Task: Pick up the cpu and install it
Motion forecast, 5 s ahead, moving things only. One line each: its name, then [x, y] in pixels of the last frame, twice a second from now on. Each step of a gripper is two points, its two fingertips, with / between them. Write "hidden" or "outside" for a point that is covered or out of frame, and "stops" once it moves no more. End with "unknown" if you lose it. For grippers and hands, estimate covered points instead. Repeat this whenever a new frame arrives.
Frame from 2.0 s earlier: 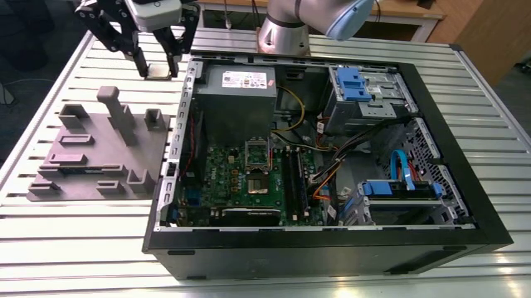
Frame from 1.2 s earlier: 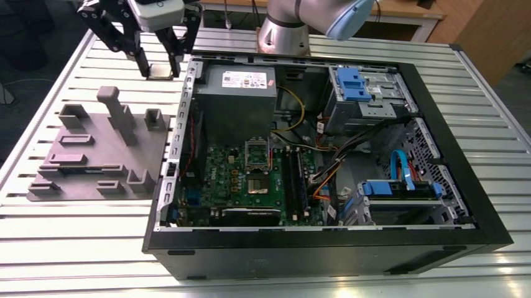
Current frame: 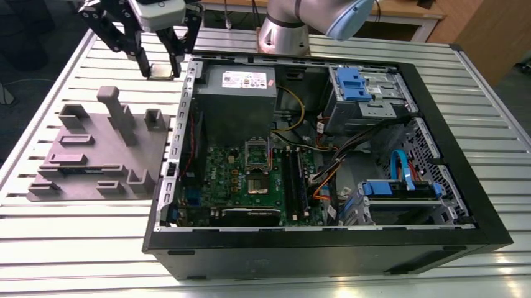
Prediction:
square silver CPU chip: [161, 71] [165, 72] [166, 73] [167, 74] [169, 74] [171, 74] [172, 74] [172, 74] [172, 74] [172, 74] [176, 74]
gripper: [177, 76]/[150, 76] [182, 76]/[156, 76] [183, 77]/[157, 77] [183, 79]/[156, 79] [185, 79]/[159, 79] [186, 79]/[160, 79] [188, 79]/[161, 79] stops

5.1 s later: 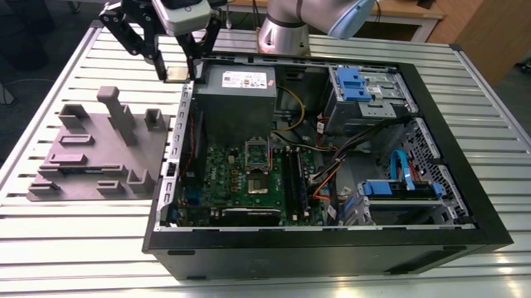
square silver CPU chip: [177, 74] [178, 75] [178, 78] [179, 78] [181, 79] [184, 79] [188, 79] [191, 80] [192, 82] [192, 85] [194, 86]
gripper: [192, 79]/[166, 79] [194, 79]/[168, 79] [194, 82]/[167, 82] [195, 84]/[168, 84] [197, 84]/[170, 84] [200, 84]/[174, 84] [203, 84]/[176, 84] [206, 84]/[180, 84] [208, 85]/[181, 85] [208, 88]/[181, 88] [208, 91]/[181, 91]

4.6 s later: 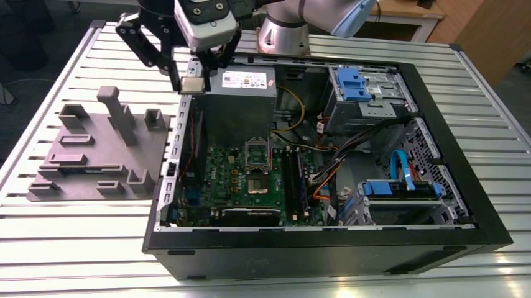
square silver CPU chip: [192, 85] [194, 86] [197, 87] [199, 88] [202, 89] [204, 89] [205, 89] [206, 89] [208, 89] stops
gripper: [208, 89]/[181, 89] [208, 92]/[181, 92] [211, 93]/[184, 93] [215, 93]/[188, 93] [218, 93]/[190, 93] [220, 93]/[193, 93] [221, 93]/[193, 93] [222, 93]/[194, 93] [224, 93]/[196, 93] stops

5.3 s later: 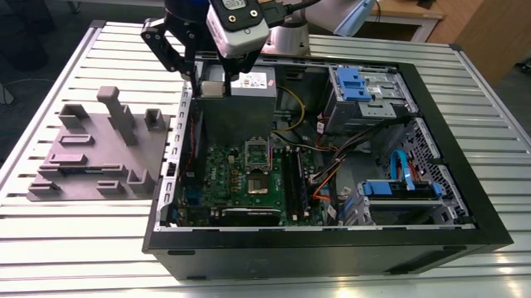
square silver CPU chip: [212, 89] [214, 89] [217, 90] [220, 90] [224, 90] [227, 90] [229, 90] [232, 90] stops
gripper: [227, 93]/[200, 93] [229, 93]/[202, 93] [232, 93]/[205, 94] [236, 94]/[209, 94] [239, 94]/[212, 94] [242, 94]/[215, 94] [246, 94]/[219, 94] stops

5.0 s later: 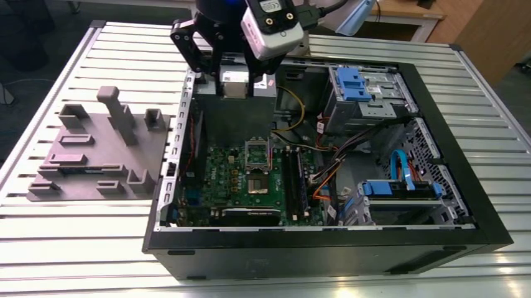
square silver CPU chip: [235, 90] [236, 90] [239, 91] [241, 91] [243, 91] [244, 91] [246, 91] [250, 92] [253, 92] [256, 92] [259, 92]
gripper: [250, 94]/[223, 94] [251, 94]/[224, 94] [253, 94]/[226, 94] [254, 94]/[228, 94] [257, 94]/[231, 94] [259, 94]/[232, 94] [260, 94]/[233, 94] [263, 95]/[237, 95] [270, 95]/[243, 95] [274, 95]/[248, 95] [274, 95]/[248, 95]

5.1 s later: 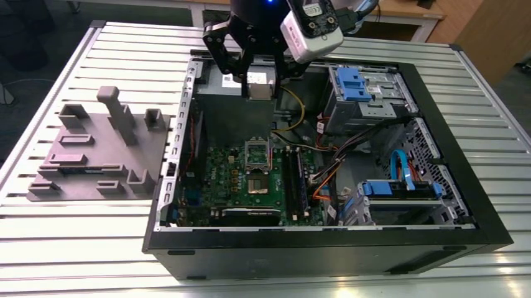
square silver CPU chip: [260, 92] [262, 92] [265, 92] [267, 93] [270, 94] [272, 94] [275, 95] [274, 98] stops
gripper: [274, 95]/[248, 95] [274, 95]/[248, 95] [275, 95]/[249, 95] [281, 95]/[254, 95] [288, 96]/[262, 95] [288, 96]/[262, 95] [288, 98]/[262, 97] [288, 101]/[262, 101] stops

